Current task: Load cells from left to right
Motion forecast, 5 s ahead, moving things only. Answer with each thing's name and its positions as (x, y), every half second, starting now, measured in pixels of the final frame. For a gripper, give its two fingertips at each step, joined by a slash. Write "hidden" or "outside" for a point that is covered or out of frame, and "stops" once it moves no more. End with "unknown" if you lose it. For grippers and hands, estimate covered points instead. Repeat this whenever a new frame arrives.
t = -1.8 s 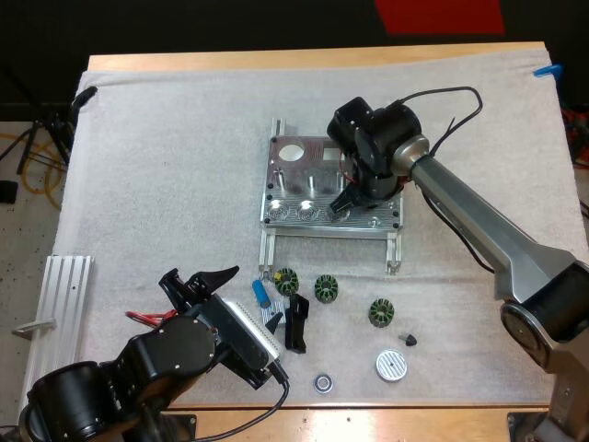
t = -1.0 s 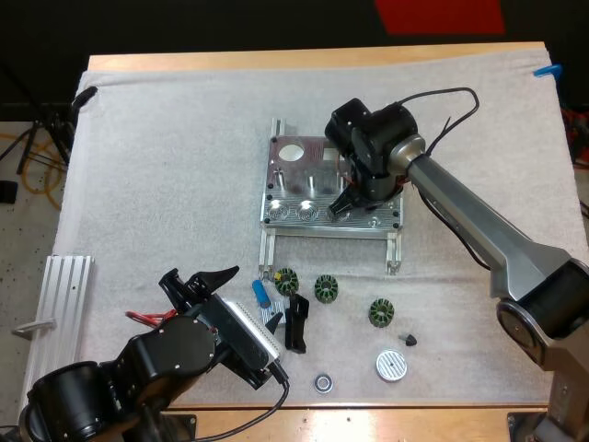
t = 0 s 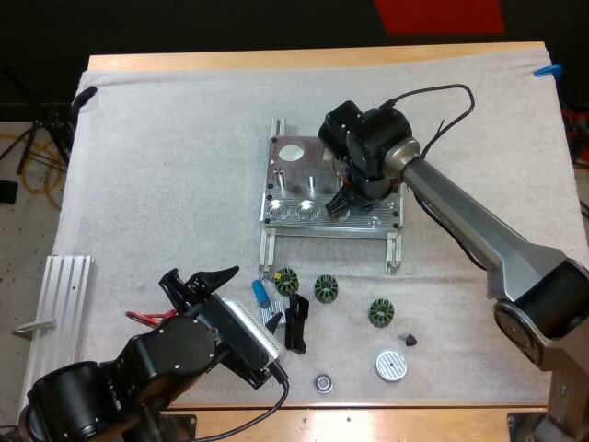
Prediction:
robot's left gripper: (238, 275)/(283, 314) (238, 275)/(283, 314) (238, 275)/(283, 314) (238, 275)/(283, 314) (238, 275)/(283, 314) (238, 275)/(283, 314) (238, 275)/(283, 314) (238, 275)/(283, 314) (221, 266)/(269, 299) (207, 246)/(252, 269) (250, 260)/(288, 281)
robot's right gripper: (375, 194)/(383, 184) (377, 194)/(386, 184) (377, 194)/(386, 184) (381, 202)/(410, 168) (360, 195)/(391, 162) (341, 203)/(371, 172) (340, 208)/(370, 177) (347, 195)/(379, 163) (357, 184)/(395, 146) (367, 250)/(406, 215) (381, 254)/(421, 222)

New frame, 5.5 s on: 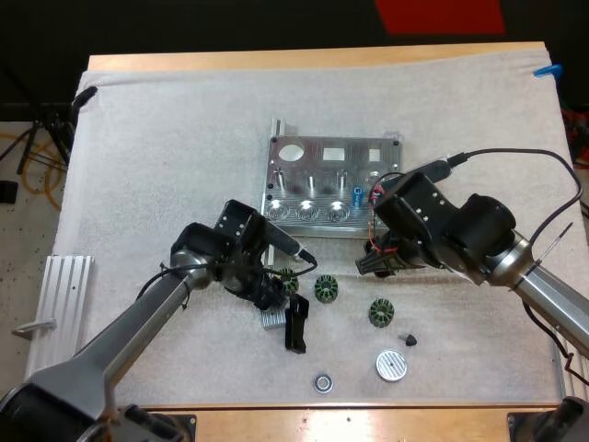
blue cylindrical cell: hidden hidden (252, 311) hidden hidden hidden (283, 275) (285, 279) (288, 283) hidden hidden
robot's left gripper: (249, 265)/(287, 283) (247, 280)/(274, 292) (249, 292)/(261, 297) (245, 300)/(275, 310) (251, 300)/(273, 308) (254, 302)/(265, 307) (262, 280)/(272, 289) (284, 267)/(292, 279) (285, 280)/(292, 292) stops
robot's right gripper: (380, 254)/(420, 221) (380, 253)/(419, 221) (380, 253)/(419, 221) (380, 253)/(419, 220) (380, 253)/(419, 220) (378, 250)/(417, 217) (397, 177)/(438, 160) (335, 230)/(358, 204) (295, 268)/(310, 247) (282, 289)/(295, 268) (286, 281)/(292, 272)

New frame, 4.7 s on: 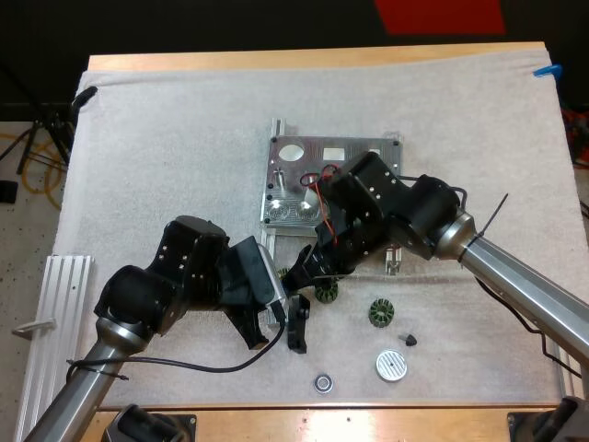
robot's left gripper: (285, 280)/(292, 292) (286, 270)/(299, 293) (271, 267)/(291, 302) (252, 281)/(274, 316) stops
robot's right gripper: (285, 284)/(292, 272) (286, 282)/(292, 272) (295, 259)/(302, 249) (359, 198)/(370, 189) (382, 186)/(393, 177) (390, 183)/(401, 174) (391, 190)/(402, 181) stops

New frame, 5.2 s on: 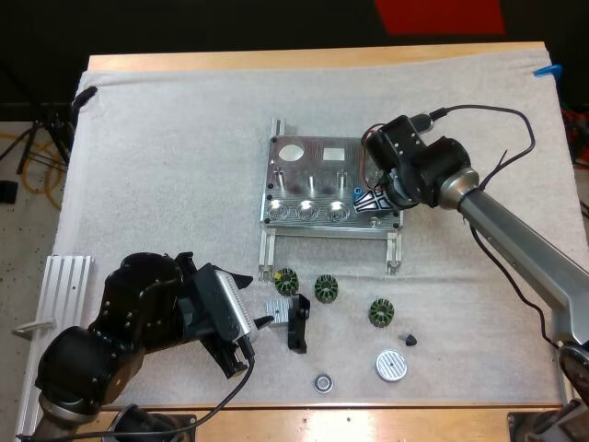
robot's left gripper: (252, 280)/(274, 316) (252, 280)/(274, 316) (252, 280)/(274, 316) (252, 280)/(274, 316) (252, 280)/(274, 316) (252, 279)/(274, 314) (231, 210)/(263, 236) (176, 156)/(216, 172) (127, 172)/(173, 185) (110, 309)/(159, 324) (123, 345)/(168, 356)
robot's right gripper: (393, 192)/(403, 184) (388, 190)/(399, 181) (388, 189)/(399, 181) (389, 197)/(400, 190) (382, 193)/(415, 171) (376, 170)/(415, 145) (387, 153)/(428, 124) (489, 108)/(540, 88) (570, 138)/outside (563, 235)/outside (566, 301)/outside

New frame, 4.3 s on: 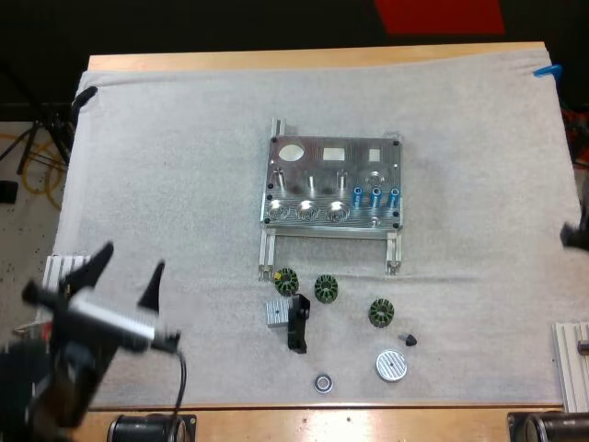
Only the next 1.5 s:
robot's left gripper: (110, 252)/(159, 267) (119, 337)/(165, 351) (131, 320)/(174, 331) (141, 316)/(183, 326)
robot's right gripper: (583, 191)/outside (561, 283)/outside (551, 304)/outside (530, 310)/(584, 296)

